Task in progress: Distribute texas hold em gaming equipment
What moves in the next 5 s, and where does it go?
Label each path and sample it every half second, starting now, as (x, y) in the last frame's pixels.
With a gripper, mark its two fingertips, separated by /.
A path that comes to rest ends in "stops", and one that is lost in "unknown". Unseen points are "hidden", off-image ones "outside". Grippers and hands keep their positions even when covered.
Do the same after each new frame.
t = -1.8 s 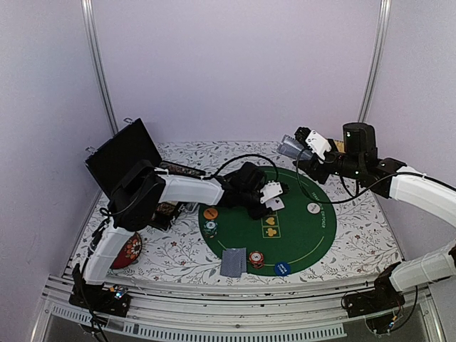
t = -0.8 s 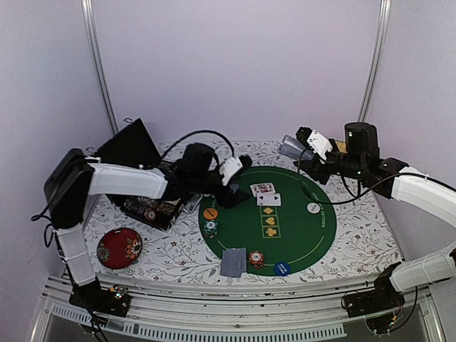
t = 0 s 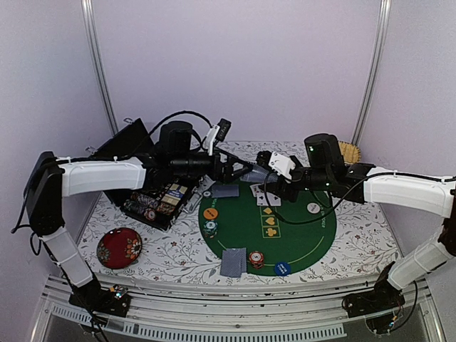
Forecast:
blue-backed card deck: (258, 175) (258, 174) (258, 174) (266, 166) (285, 149) (290, 146) (290, 146) (290, 146) (294, 145) stops
red face card: (256, 174) (256, 170) (253, 170) (247, 163) (242, 197) (269, 211) (270, 215) (271, 219) (271, 219) (271, 217) (271, 214)
robot's left gripper: (238, 159)/(252, 167) (242, 166)/(247, 170) (242, 167)/(243, 168) (233, 162)/(233, 162) (226, 185)/(226, 185) (257, 209)/(257, 209) (263, 220)/(263, 221) (258, 212)/(255, 231) (266, 202)/(270, 225) (263, 209)/(268, 224) (263, 204)/(268, 220)
robot's right gripper: (260, 187)/(264, 173) (260, 185)/(264, 171) (259, 185)/(264, 170) (265, 179)/(270, 165) (284, 165)/(291, 153) (289, 160)/(297, 148) (290, 161)/(297, 149) (289, 161)/(297, 149) (292, 160)/(300, 148) stops

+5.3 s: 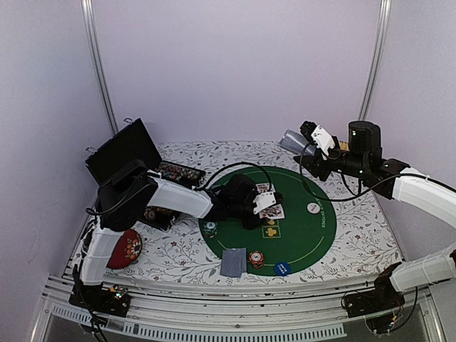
blue-backed card deck: (296, 143) (289, 151) (274, 164) (269, 168) (276, 161) (283, 155) (291, 150) (292, 149) (292, 149) (284, 156) (274, 164)
blue-backed playing card: hidden hidden hidden (263, 169) (258, 168) (253, 167) (263, 203) (271, 225) stops
robot's left gripper: (261, 202)/(267, 219) (247, 161)/(259, 181) (245, 153)/(259, 162) (251, 162)/(257, 166) (250, 164)/(250, 164) (238, 160)/(238, 160) (256, 209)/(256, 209) (260, 224)/(260, 224) (262, 224)/(263, 224) (252, 211)/(262, 210) (242, 151)/(258, 154)
robot's right gripper: (295, 158)/(303, 146) (293, 161)/(301, 149) (271, 184)/(277, 171) (266, 183)/(271, 170) (266, 182)/(272, 169) (280, 171)/(286, 159) (292, 163)/(300, 153) (293, 162)/(301, 152) (293, 162)/(301, 152) (292, 164)/(300, 153) (272, 179)/(277, 165)

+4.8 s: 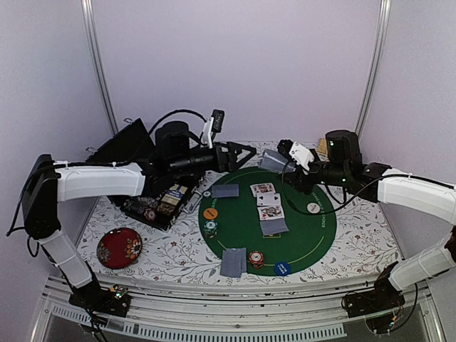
blue-backed card deck: (275, 162) (271, 167) (268, 172) (266, 174) (271, 168) (283, 156) (293, 152) (296, 153) (296, 153) (307, 154) (336, 164)
blue-backed playing card: hidden hidden (265, 172) (263, 171) (256, 170) (255, 190) (273, 231) (282, 239) (280, 242) stops
robot's left gripper: (242, 151)/(256, 152) (244, 165)/(260, 171) (252, 165)/(262, 169) (248, 166)/(255, 168) (243, 166)/(243, 166) (244, 185)/(244, 185) (266, 228)/(266, 228) (273, 236)/(273, 236) (271, 240)/(271, 240) (263, 238)/(270, 236) (239, 173)/(254, 172)
robot's right gripper: (277, 176)/(283, 163) (267, 184)/(272, 170) (266, 186)/(271, 172) (267, 186)/(271, 171) (269, 183)/(274, 169) (289, 166)/(297, 155) (295, 167)/(304, 157) (297, 167)/(306, 156) (296, 167)/(305, 157) (300, 166)/(309, 157) (335, 178)/(345, 173)

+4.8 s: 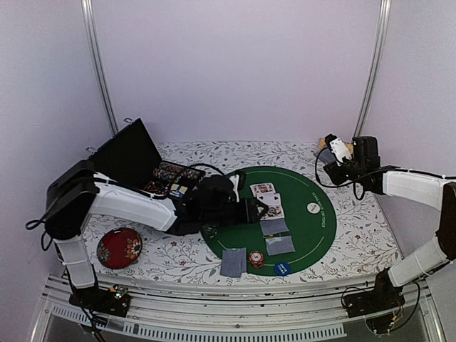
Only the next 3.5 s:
blue-backed card deck: (327, 156) (350, 175) (347, 190) (347, 193) stops
robot's left gripper: (254, 209)/(267, 207) (190, 151)/(205, 149) (161, 148)/(176, 145) (140, 142)/(157, 138) (97, 161)/(123, 155) (98, 179)/(123, 176) (100, 173)/(126, 173) (101, 174)/(126, 173)
robot's right gripper: (324, 167)/(334, 161) (348, 187)/(358, 183) (344, 202)/(354, 199) (342, 205)/(362, 198) (350, 151)/(374, 144) (348, 173)/(371, 170) (339, 182)/(362, 177) (343, 175)/(366, 172)

